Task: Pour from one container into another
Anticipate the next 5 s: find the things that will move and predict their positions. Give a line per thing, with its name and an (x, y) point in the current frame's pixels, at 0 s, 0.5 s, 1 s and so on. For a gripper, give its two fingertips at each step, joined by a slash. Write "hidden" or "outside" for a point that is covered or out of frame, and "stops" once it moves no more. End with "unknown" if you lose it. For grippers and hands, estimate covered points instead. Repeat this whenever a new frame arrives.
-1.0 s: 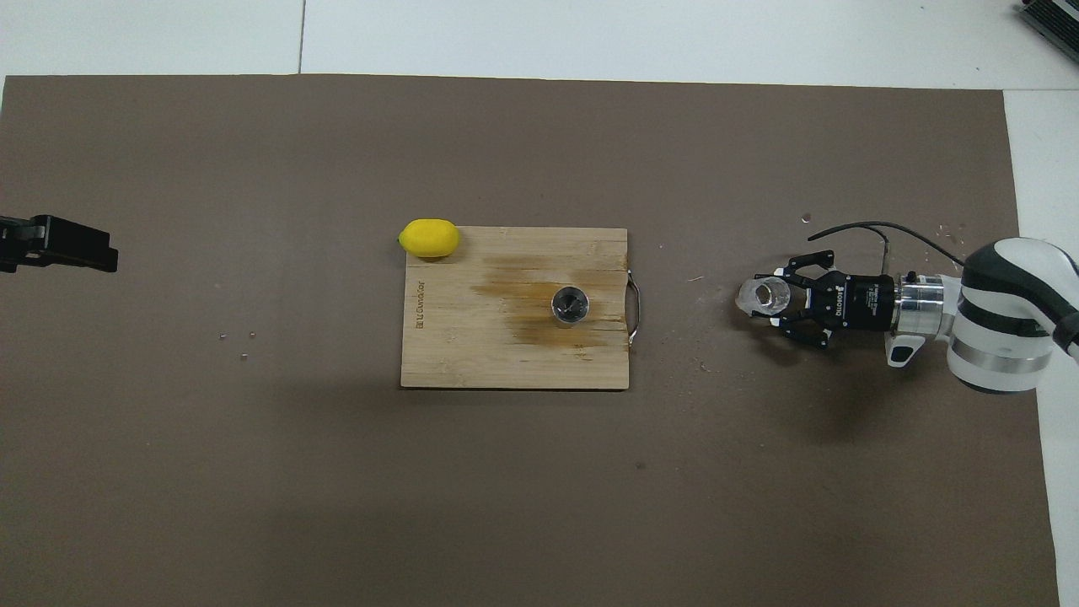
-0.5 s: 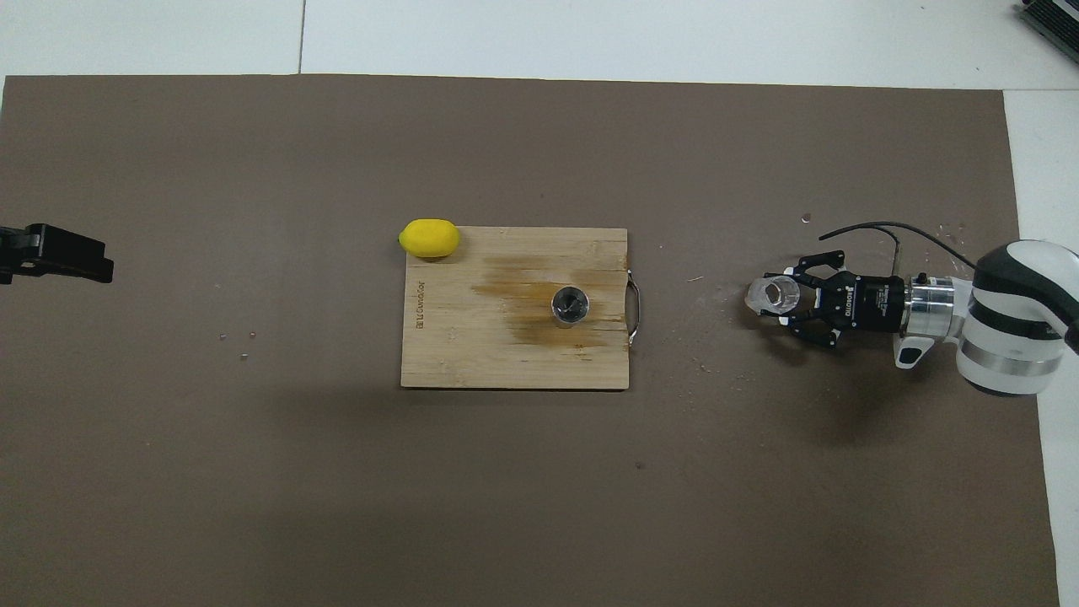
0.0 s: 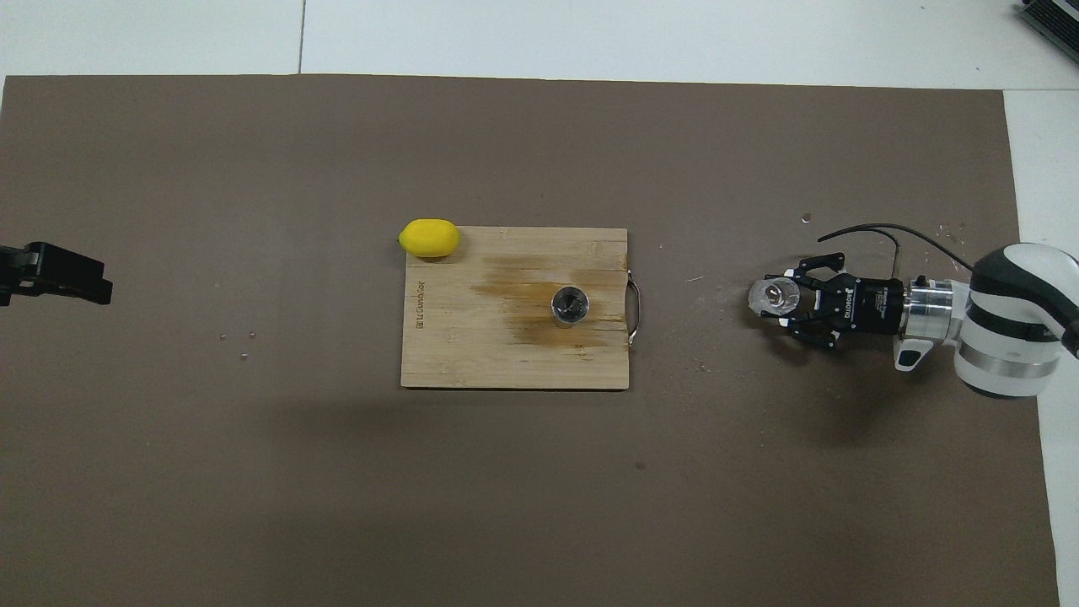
robot's right gripper: (760, 310)/(763, 279) (762, 315)/(767, 274) (764, 328)/(768, 270) (776, 318)/(781, 258) (814, 324)/(811, 259) (859, 332)/(833, 275) (892, 290)/(845, 246) (950, 277)/(882, 245) (1017, 293)/(936, 264) (1037, 297)/(949, 273) (1043, 298)/(952, 280)

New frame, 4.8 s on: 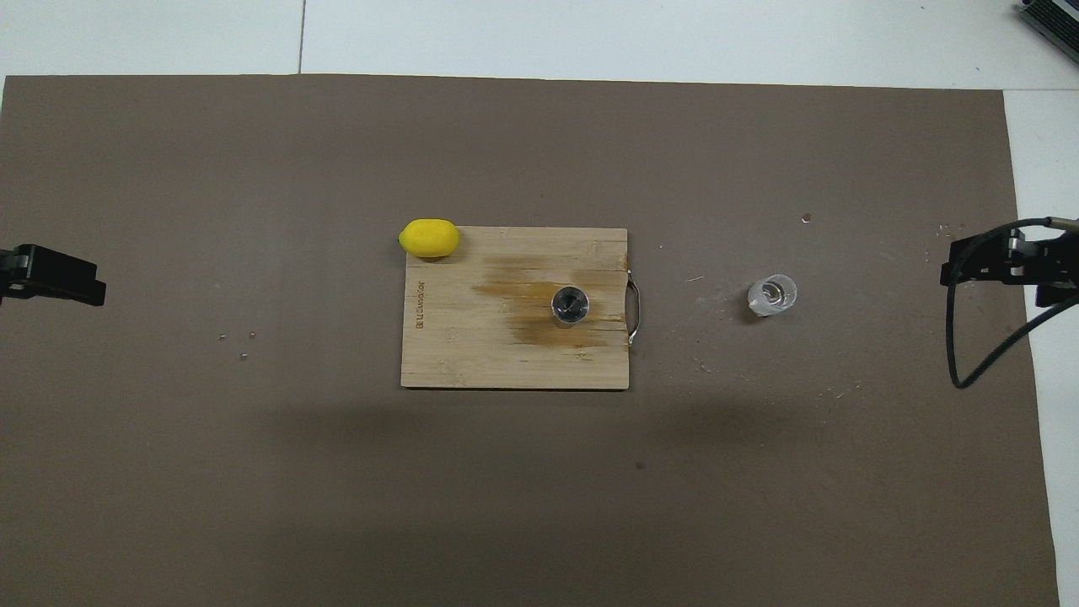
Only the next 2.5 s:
robot's right gripper: (1039, 294)/(949, 274) (1056, 301)/(962, 293) (1056, 298)/(961, 290) (1042, 302)/(949, 289) stops

